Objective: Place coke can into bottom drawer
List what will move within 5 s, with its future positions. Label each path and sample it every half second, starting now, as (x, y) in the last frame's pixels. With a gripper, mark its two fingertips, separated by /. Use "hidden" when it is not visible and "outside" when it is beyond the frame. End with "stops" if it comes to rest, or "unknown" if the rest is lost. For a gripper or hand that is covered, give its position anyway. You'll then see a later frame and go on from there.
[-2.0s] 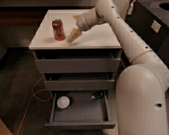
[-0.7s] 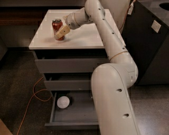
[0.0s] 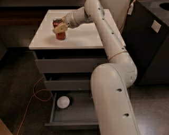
red coke can: (59, 30) (60, 30) (61, 30) (61, 31) (62, 35) (64, 41) (64, 44) (67, 51) (70, 59) (72, 66) (72, 70)
robot gripper: (54, 31)/(57, 22) (54, 32)/(58, 21) (54, 32)/(58, 21) (55, 33)/(59, 21) (55, 37)/(60, 24) (57, 44)/(62, 31) (57, 46)/(62, 34) (59, 53)/(65, 41) (62, 62)/(69, 48) (65, 69)/(71, 55) (65, 73)/(72, 60)

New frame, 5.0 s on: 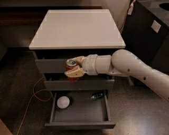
red coke can: (72, 70) (74, 77) (76, 83) (78, 89) (79, 92) (79, 94) (79, 95) (80, 97) (82, 98) (85, 99) (86, 100)
robot gripper: (65, 73)/(72, 60) (67, 80)/(74, 67) (70, 86)/(76, 73) (72, 92)/(77, 79) (73, 95)/(78, 83) (73, 97)/(78, 85) (73, 98)/(78, 87) (75, 100)/(79, 89) (77, 101)/(82, 91) (79, 102)/(84, 92) (81, 102)/(86, 93)

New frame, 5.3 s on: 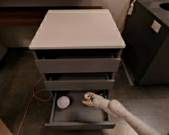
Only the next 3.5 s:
red coke can: (87, 100) (87, 101) (86, 102) (84, 104) (84, 105) (82, 106) stops
robot gripper: (82, 101)/(87, 93) (83, 102)/(87, 94) (82, 103)/(86, 96) (81, 105)/(84, 98) (80, 107)/(83, 99) (79, 109)/(81, 100) stops

